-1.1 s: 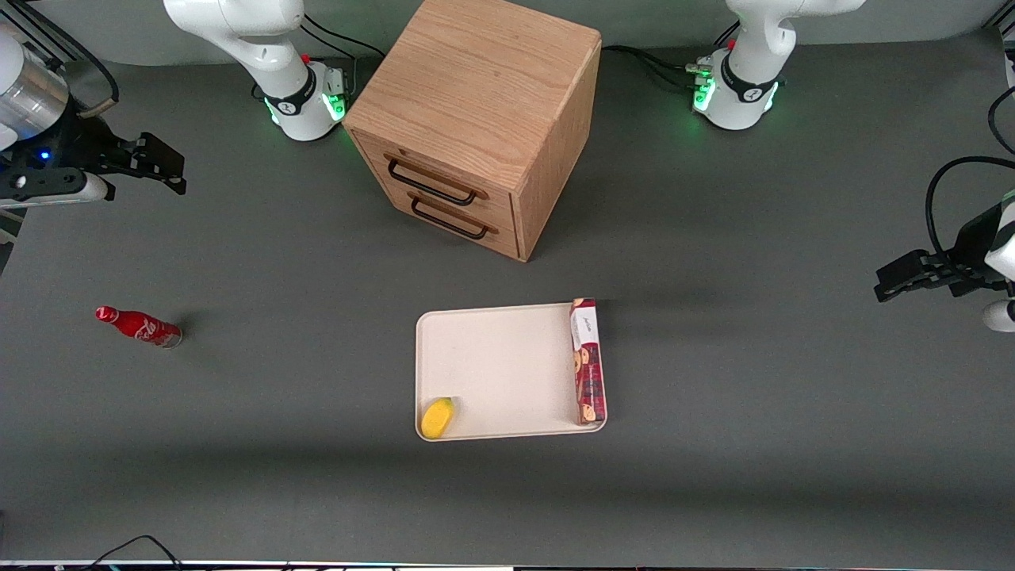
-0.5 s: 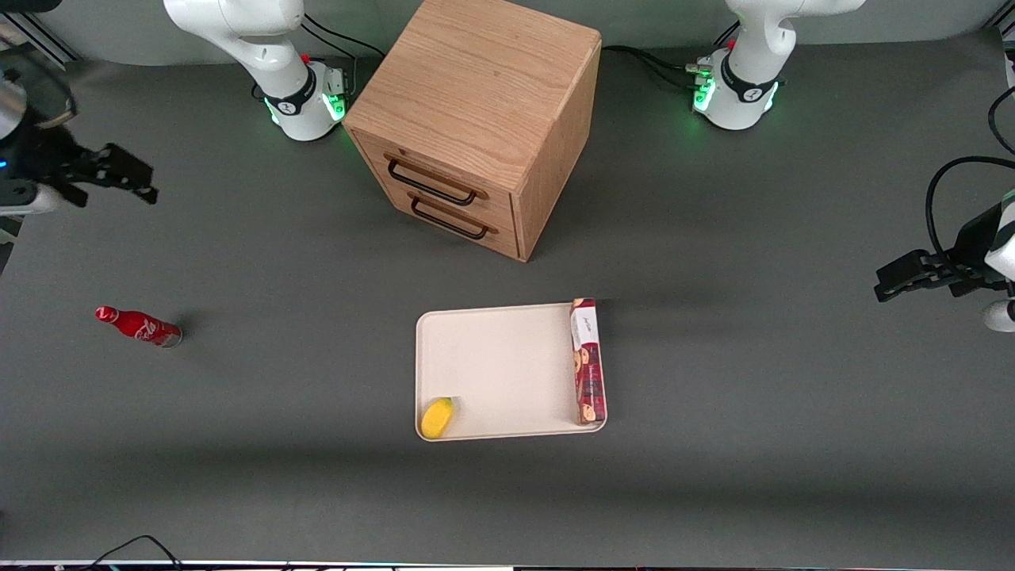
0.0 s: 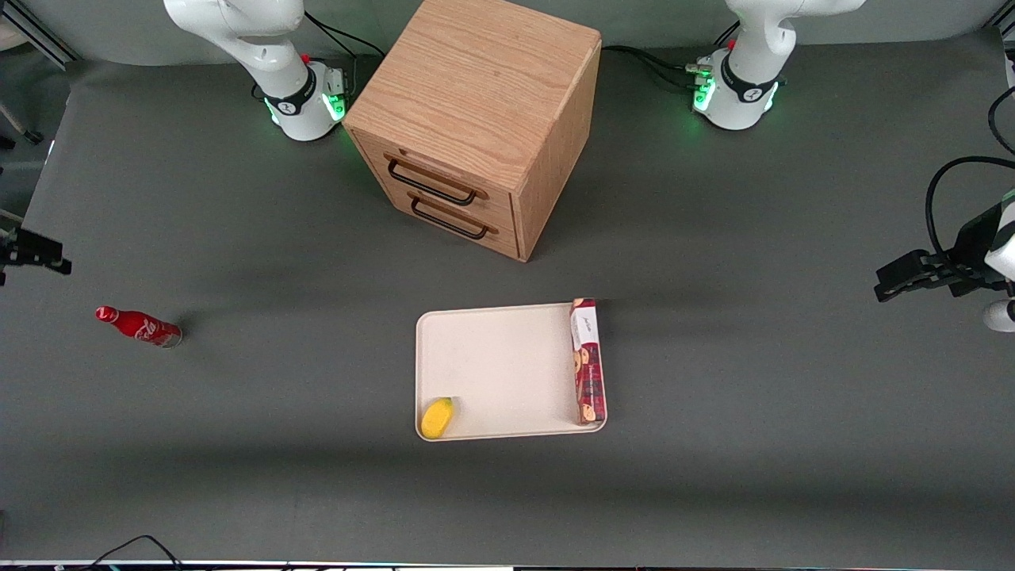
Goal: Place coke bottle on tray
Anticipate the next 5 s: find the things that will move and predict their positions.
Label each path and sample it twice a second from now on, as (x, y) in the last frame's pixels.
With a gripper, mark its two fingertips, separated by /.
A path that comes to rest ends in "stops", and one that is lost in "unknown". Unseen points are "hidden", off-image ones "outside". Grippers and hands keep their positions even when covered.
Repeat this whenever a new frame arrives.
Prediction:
red coke bottle: (141, 327) (141, 327) (141, 327) (137, 327) (120, 301) (210, 296) (392, 311) (425, 331) (439, 342) stops
gripper: (9, 283)/(69, 273) (64, 326)/(115, 315) (95, 323)/(131, 315) (103, 321)/(120, 317) (34, 293)/(55, 286) (176, 263)/(198, 259) (366, 293)/(385, 296) (422, 325)/(438, 330) (424, 326)/(442, 331) (391, 321)/(433, 332) (238, 217)/(304, 222)

